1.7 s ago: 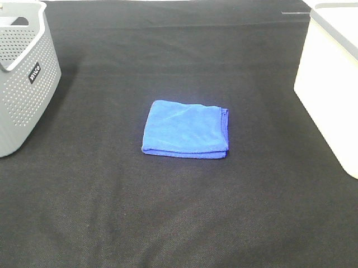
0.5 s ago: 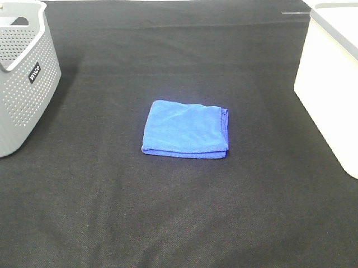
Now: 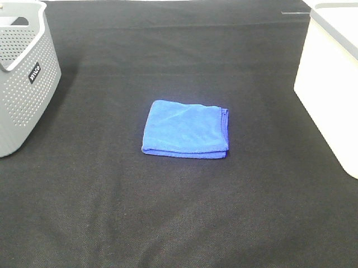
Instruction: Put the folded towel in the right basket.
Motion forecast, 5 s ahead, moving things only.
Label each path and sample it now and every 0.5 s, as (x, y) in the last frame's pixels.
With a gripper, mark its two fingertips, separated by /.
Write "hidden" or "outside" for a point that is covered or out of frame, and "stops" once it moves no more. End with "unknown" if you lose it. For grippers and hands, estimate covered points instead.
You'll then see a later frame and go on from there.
folded blue towel: (186, 130) (186, 130) (186, 130) (186, 130) (186, 130) (186, 130) (186, 130) (186, 130) (186, 130) (186, 128) (194, 100)
black robot gripper: outside outside outside outside outside outside outside outside (206, 123)/(244, 134) (186, 117)/(225, 127) (189, 89)/(211, 93)

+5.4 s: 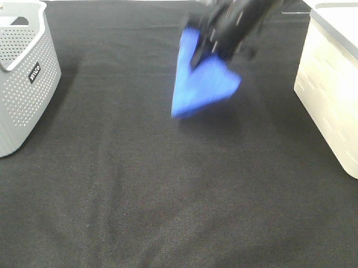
folded blue towel: (201, 78) (288, 2) hidden hidden hidden hidden hidden hidden hidden hidden hidden

